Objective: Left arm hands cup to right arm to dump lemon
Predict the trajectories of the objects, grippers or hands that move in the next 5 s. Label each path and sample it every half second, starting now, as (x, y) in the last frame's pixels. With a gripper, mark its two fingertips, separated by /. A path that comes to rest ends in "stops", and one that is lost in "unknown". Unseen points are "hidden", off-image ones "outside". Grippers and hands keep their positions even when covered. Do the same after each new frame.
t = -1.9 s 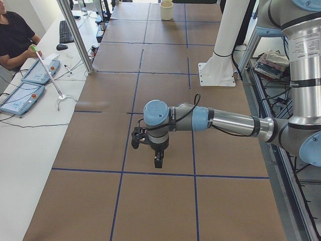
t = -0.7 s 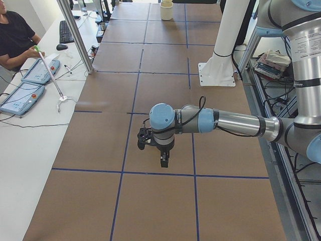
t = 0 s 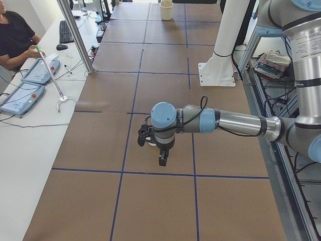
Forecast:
white mug: (154, 139) (154, 139) (154, 139) (154, 139) (153, 136) (149, 127) (146, 117) (149, 88) (148, 68) (145, 63) (143, 61)
robot's left gripper: (164, 162)/(167, 145) (163, 157)/(167, 140) (154, 148)/(156, 133) (148, 146)/(151, 132) (149, 148)/(152, 135) (151, 144)/(152, 140) (147, 119)/(147, 118) (150, 87)/(150, 86) (152, 68)/(152, 67) (147, 62)/(147, 61) (145, 62)/(145, 61)
robot's right gripper: (174, 3)/outside (173, 3)/outside (173, 4)/(171, 1) (173, 5)/(171, 2) (173, 6)/(171, 3) (173, 6)/(171, 3) (170, 7)/(168, 4) (162, 16)/(159, 13) (156, 26)/(152, 22) (156, 35)/(151, 31) (160, 43)/(155, 38)

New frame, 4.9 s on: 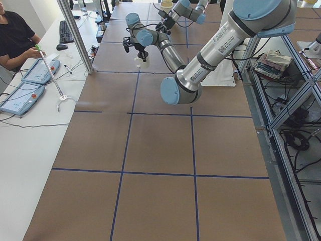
white mug: (142, 62) (146, 58) (149, 54) (152, 51) (155, 50) (158, 49) (160, 48) (161, 48) (161, 47) (161, 47) (161, 42)
robot's left gripper: (145, 62)/(145, 61) (148, 59)/(148, 59) (150, 54)/(150, 54) (154, 52)/(154, 51) (159, 51)/(159, 51) (161, 50)/(161, 50) (162, 49)/(162, 49) (163, 48)/(163, 48) (164, 49)/(164, 48) (165, 47)/(164, 39) (162, 45)/(159, 35)
robot's right gripper: (159, 42)/(154, 36) (162, 47)/(157, 41) (164, 50)/(159, 43) (164, 50)/(159, 44) (163, 51)/(158, 44) (163, 51)/(158, 44) (163, 51)/(159, 45) (163, 52)/(159, 45) (163, 53)/(159, 46) (164, 53)/(160, 46) (164, 49)/(160, 42)

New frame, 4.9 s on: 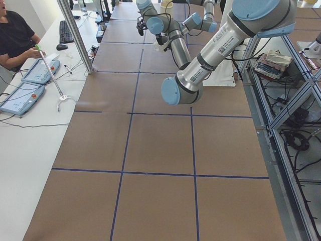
white mug: (161, 46) (161, 30) (161, 17) (160, 10) (160, 3) hidden hidden hidden hidden hidden hidden
robot's left gripper: (162, 45)/(160, 34) (159, 50)/(157, 40) (159, 53)/(156, 43) (158, 53)/(156, 43) (158, 54)/(155, 43) (157, 53)/(154, 43) (158, 52)/(155, 42) stops
robot's right gripper: (164, 51)/(160, 44) (162, 37)/(159, 30) (162, 25)/(160, 19) (158, 16)/(159, 12) (158, 7)/(160, 7) outside/(166, 1) outside/(165, 1) outside/(164, 1) outside outside outside

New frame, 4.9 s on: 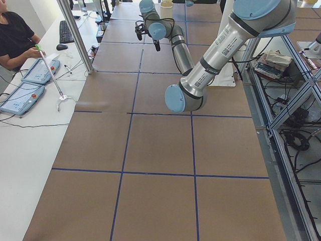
white mug: hidden hidden hidden hidden hidden hidden hidden (139, 23) (144, 38) (147, 45) (148, 47)
robot's left gripper: (159, 51)/(156, 40) (159, 50)/(156, 39) (159, 50)/(156, 39) (159, 50)/(156, 39) (159, 50)/(156, 39) (159, 51)/(156, 40) (158, 51)/(155, 40) (156, 51)/(154, 40) (153, 51)/(150, 40) (148, 47)/(145, 37) (148, 47)/(145, 38)
robot's right gripper: outside outside outside outside outside outside (136, 3)/(139, 12) (138, 27)/(140, 29) (144, 43)/(144, 41) (148, 51)/(147, 45) (150, 53)/(148, 46)

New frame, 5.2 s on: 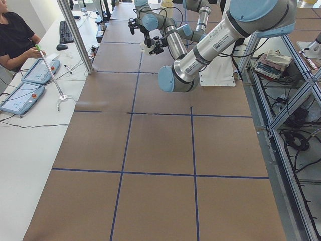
white mug: (148, 48) (148, 48) (147, 47) (148, 47) (149, 45) (148, 53) (146, 65) (145, 85) (144, 114) (148, 130) (154, 139)
robot's left gripper: (149, 48)/(147, 39) (151, 49)/(148, 41) (151, 49)/(149, 44) (151, 47)/(151, 46) (152, 45)/(152, 45) (151, 43)/(151, 42) (151, 56)/(151, 55) (144, 86)/(144, 85) (143, 118)/(143, 118) (150, 134)/(150, 134) (155, 139)/(155, 138)
robot's right gripper: (150, 54)/(148, 46) (149, 53)/(147, 46) (148, 52)/(146, 45) (149, 53)/(147, 45) (150, 57)/(148, 48) (154, 62)/(151, 53) (153, 61)/(151, 53) (148, 51)/(145, 44) (141, 37)/(140, 31) (142, 23)/(141, 19) (143, 19)/(143, 16)

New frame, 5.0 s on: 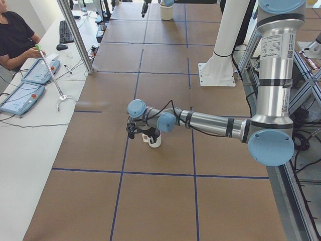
robot's left gripper: (155, 139)/(155, 138) (154, 141)/(153, 133) (141, 141)/(142, 126) (136, 150)/(139, 133) (136, 155)/(140, 138) (138, 157)/(141, 140) (139, 162)/(142, 144) (139, 162)/(142, 144) (140, 163)/(143, 145) (141, 162)/(144, 144) (144, 167)/(146, 149)
robot's right gripper: (143, 19)/(143, 16) (144, 14)/(144, 12) (150, 13)/(151, 11) (163, 10)/(162, 8) (168, 7)/(167, 3) (171, 2)/outside (171, 2)/outside (170, 3)/outside stops

